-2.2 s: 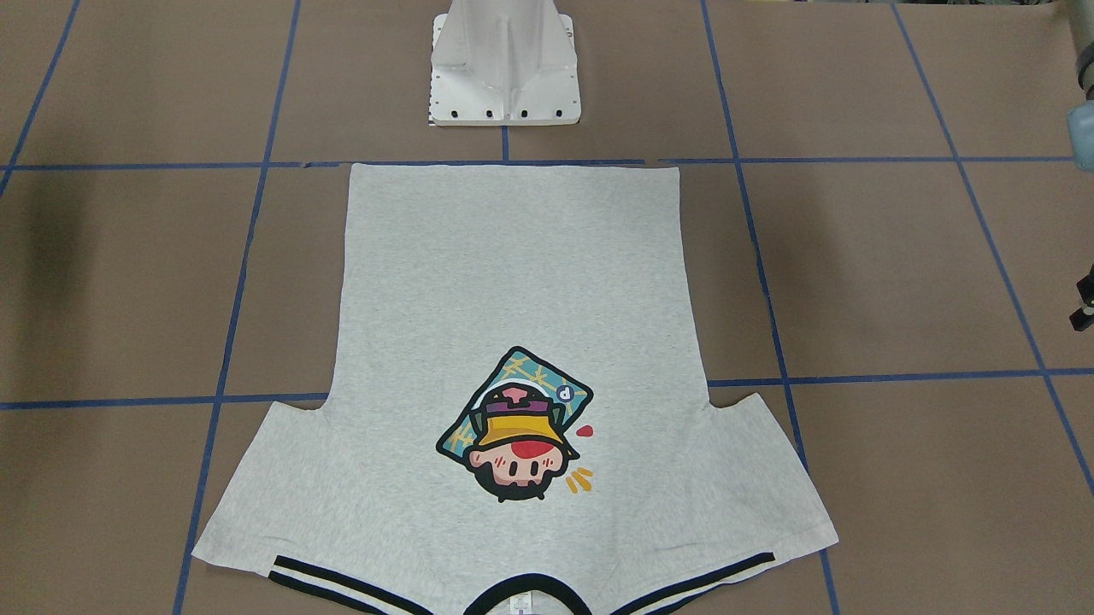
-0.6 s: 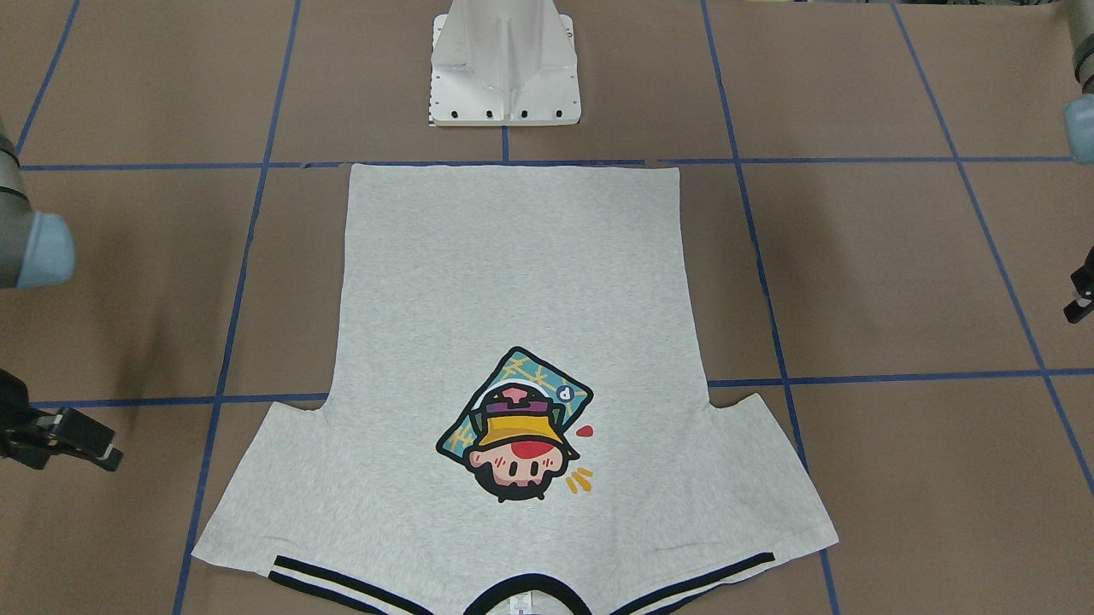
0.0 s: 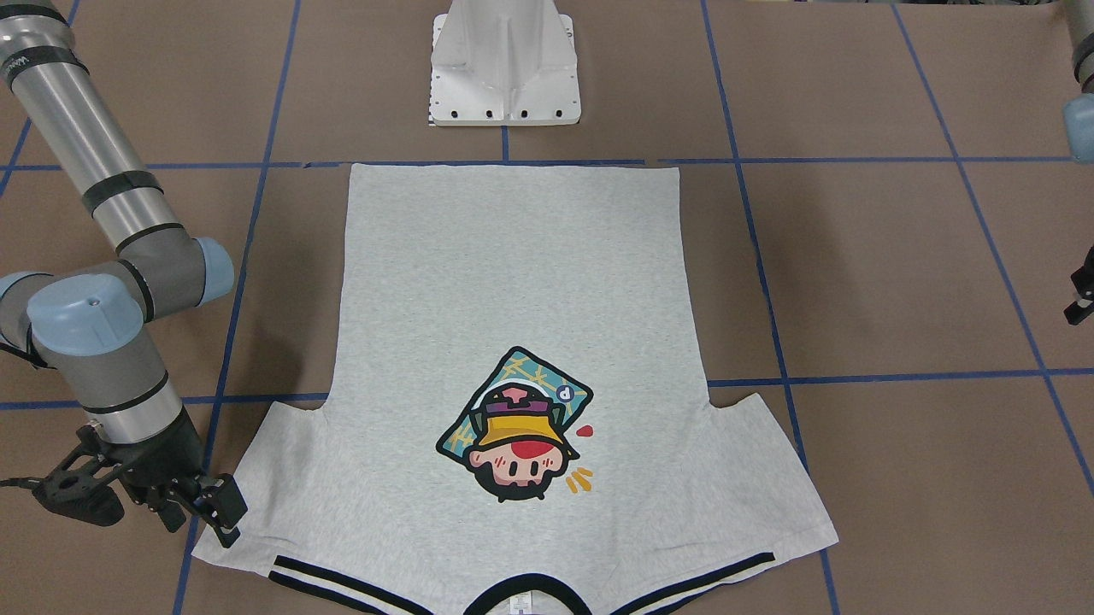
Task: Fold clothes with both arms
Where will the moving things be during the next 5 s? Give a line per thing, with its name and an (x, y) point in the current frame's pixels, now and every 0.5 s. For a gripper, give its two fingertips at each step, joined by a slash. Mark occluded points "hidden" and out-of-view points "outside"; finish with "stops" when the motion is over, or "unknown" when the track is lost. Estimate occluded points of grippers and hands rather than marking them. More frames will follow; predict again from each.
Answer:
robot's left gripper: outside/(1072, 321) outside/(1071, 322) outside/(1070, 322) outside/(1069, 321) outside/(1069, 319) outside/(1068, 319) outside/(1060, 325) (1054, 377)/(987, 368) (942, 438)/(888, 437) (865, 484)/(827, 493) (848, 515)/(817, 524)
robot's right gripper: (230, 543)/(179, 529) (222, 562)/(178, 550) (216, 562)/(186, 555) (224, 555)/(223, 555) (339, 537)/(338, 537) (389, 541)/(388, 540) (422, 546)/(400, 542) (463, 501)/(397, 490) (402, 433)/(338, 427) (345, 410)/(283, 403) (325, 406)/(263, 399)

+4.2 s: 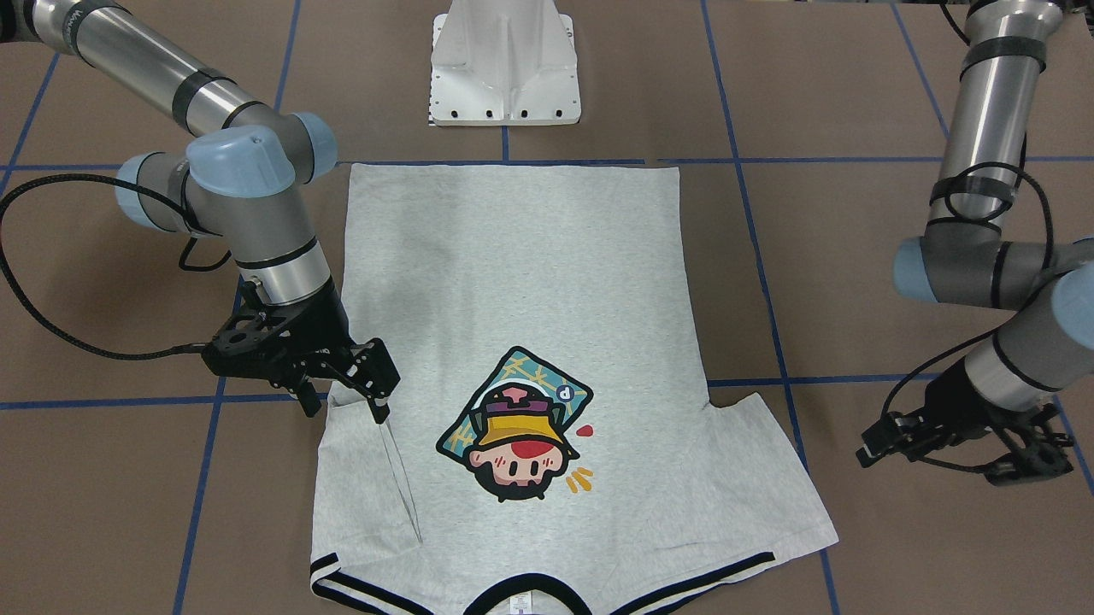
robot's left gripper: (910, 455)/(862, 459) (857, 498)/(821, 508) (843, 521)/(815, 529) (834, 529)/(810, 535) (842, 534)/(819, 541) (837, 536)/(820, 541) (836, 540)/(826, 542) (824, 542)/(823, 543) (783, 546)/(782, 546) (704, 524)/(704, 524) (654, 528)/(653, 529)
robot's right gripper: (382, 421)/(319, 415) (332, 406)/(271, 399) (324, 407)/(263, 400) (327, 406)/(266, 399) (337, 402)/(276, 396) stops

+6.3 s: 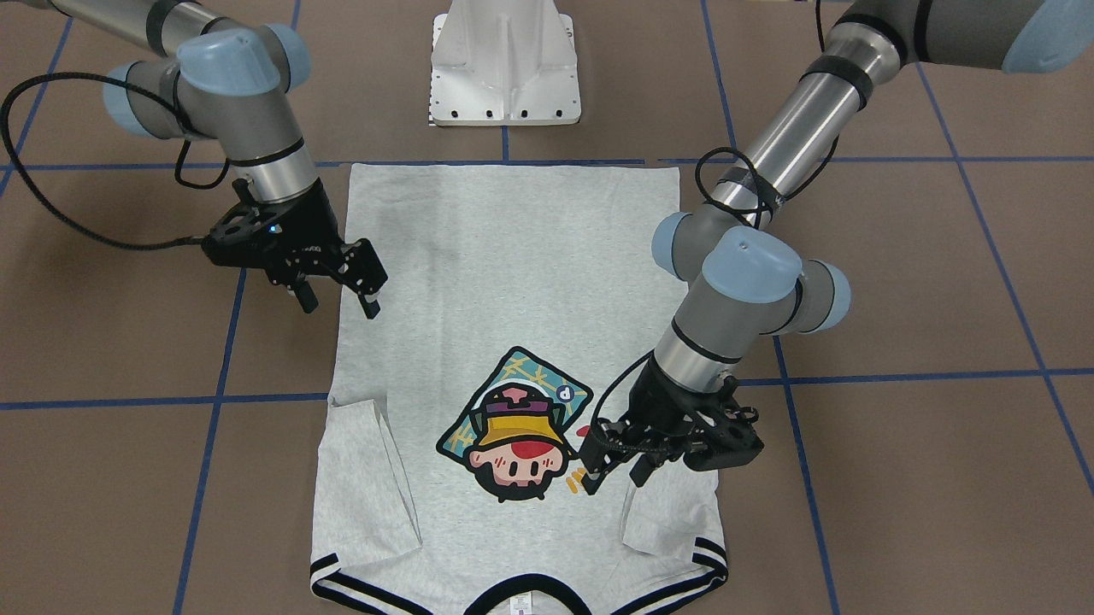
robot's left gripper: (633, 484)/(588, 490) (644, 370)/(601, 368) (646, 330)/(604, 325) (649, 323)/(607, 317) (654, 323)/(613, 318) (658, 325)/(617, 320) (660, 327)/(619, 323) (660, 326)/(620, 322) (659, 263)/(622, 267) (676, 183)/(648, 194) (679, 163)/(657, 175)
robot's right gripper: (373, 315)/(316, 310) (403, 214)/(356, 203) (384, 191)/(350, 171) (374, 175)/(343, 156) (370, 173)/(342, 156) (371, 173)/(346, 158) (368, 173)/(353, 164) (360, 169)/(360, 168) stops

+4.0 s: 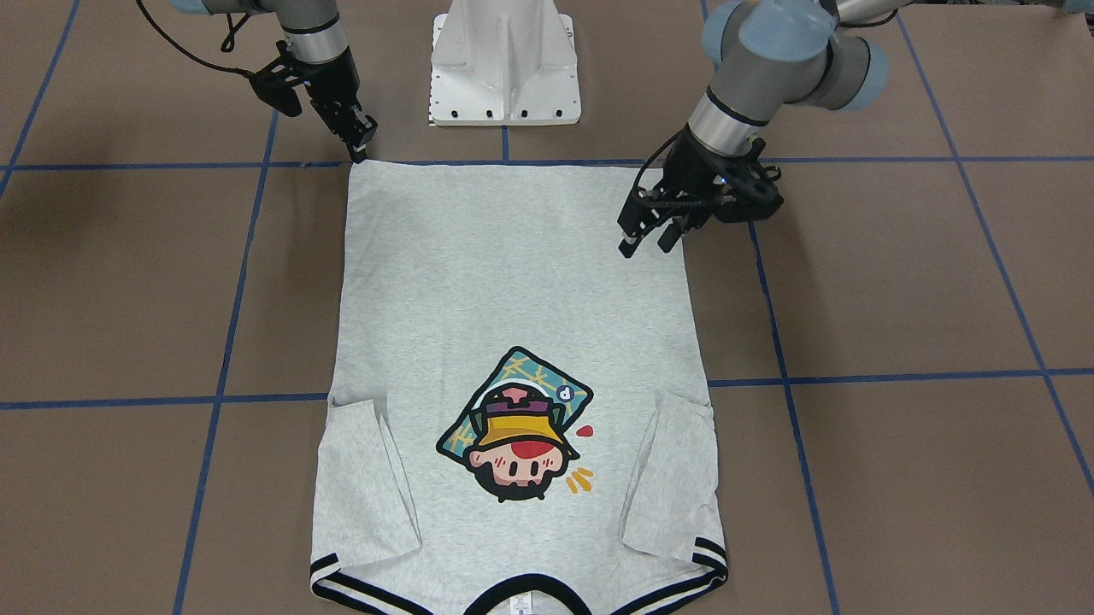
grey cartoon-print T-shirt: (518, 396) (518, 396) (518, 396) (518, 396) (518, 396) (514, 391) (508, 382) (501, 374) (495, 356) (490, 328) (485, 301)
robot's left gripper: (660, 254)/(624, 259) (677, 181)/(650, 192) (679, 163)/(657, 175) (679, 163)/(661, 174) (680, 165)/(663, 175) (676, 167)/(661, 176) (669, 169)/(668, 169) (654, 145)/(654, 146) (632, 91)/(631, 91) (624, 50)/(623, 51) (641, 71)/(640, 71)
robot's right gripper: (360, 163)/(360, 163) (360, 163)/(360, 163) (360, 163)/(359, 163) (358, 166)/(358, 166) (357, 167)/(357, 167) (357, 167)/(357, 167) (357, 167)/(357, 167) (344, 154)/(344, 153) (331, 102)/(330, 102) (315, 71)/(314, 70) (296, 96)/(296, 95)

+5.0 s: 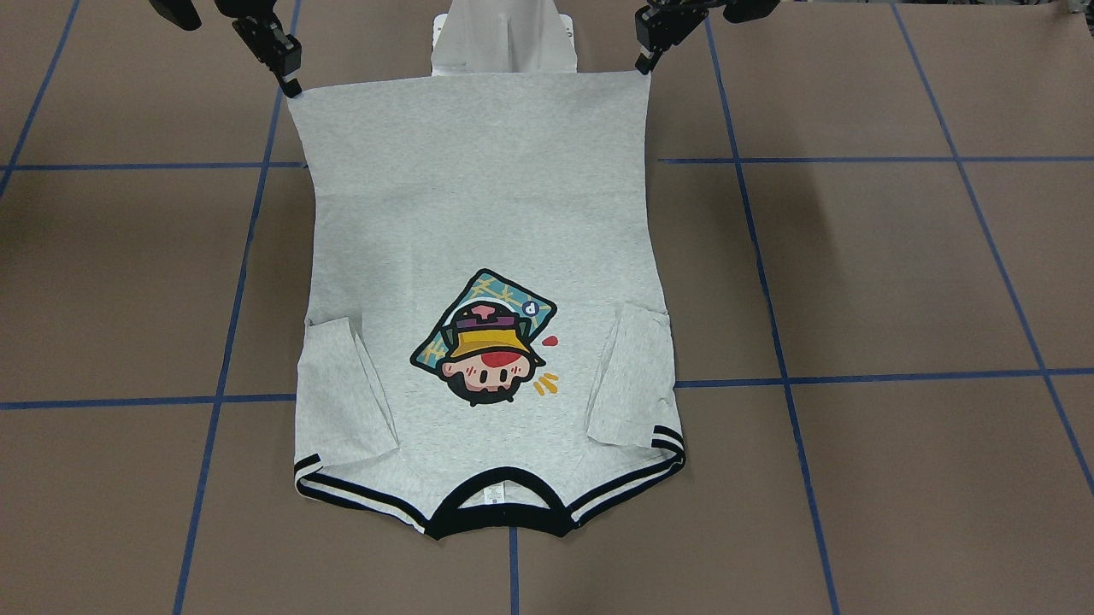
grey cartoon-print T-shirt: (485, 301) (487, 334) (488, 367) (489, 387) (489, 392) (489, 400) stops
robot's left gripper: (641, 73)/(640, 73) (658, 205)/(658, 205) (695, 340)/(694, 340) (687, 405)/(686, 406) (693, 434)/(693, 434) (699, 442)/(698, 443) (706, 448)/(704, 449) (730, 458)/(718, 463) (738, 460)/(718, 467) stops
robot's right gripper: (296, 97)/(296, 97) (308, 209)/(308, 209) (278, 327)/(277, 327) (286, 413)/(286, 413) (286, 457)/(286, 456) (271, 479)/(271, 479) (282, 488)/(281, 487) (281, 499)/(264, 484) (299, 395)/(278, 376) (326, 326)/(301, 305) (330, 315)/(305, 295)

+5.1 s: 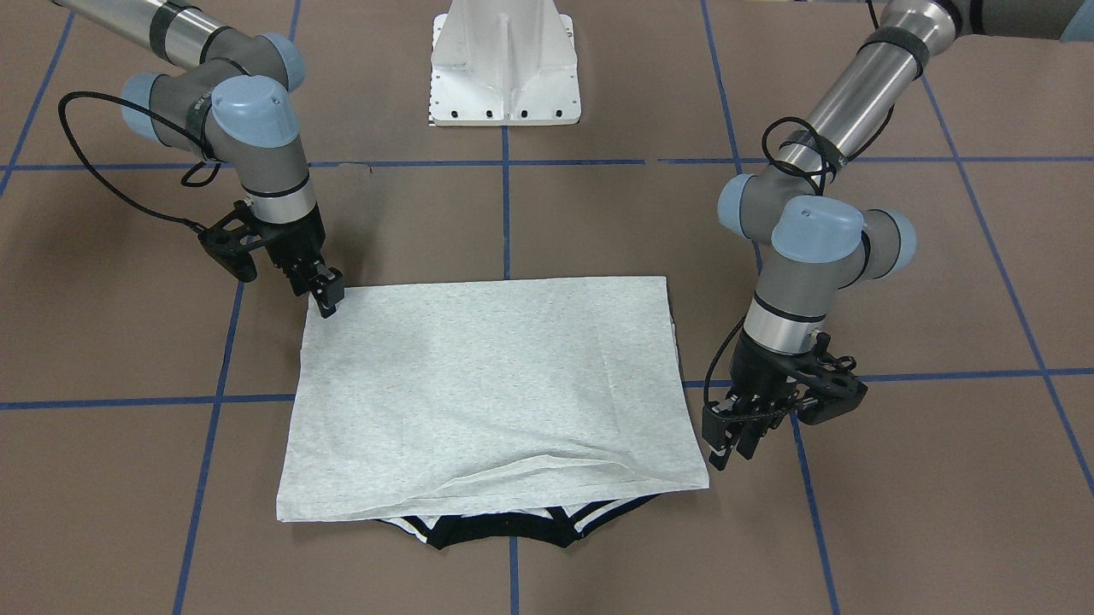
grey cartoon-print T-shirt: (492, 403) (483, 383) (475, 362) (455, 298) (436, 231) (435, 231) (434, 231) (446, 245) (465, 269) (484, 293) (500, 321)
robot's left gripper: (742, 458)/(716, 468) (744, 457)/(718, 467) (736, 449)/(710, 459) (696, 389)/(671, 395) (654, 322)/(631, 328) (634, 260)/(608, 272) (634, 238)/(610, 252) (630, 237)/(616, 246) (634, 252)/(633, 252) (653, 326)/(652, 326) (649, 455)/(649, 456)
robot's right gripper: (329, 315)/(304, 295) (325, 313)/(311, 300) (327, 278)/(326, 277) (363, 143)/(361, 142) (380, 65)/(368, 57) (393, 81)/(352, 50) (404, 152)/(366, 118) (412, 165)/(375, 131) stops

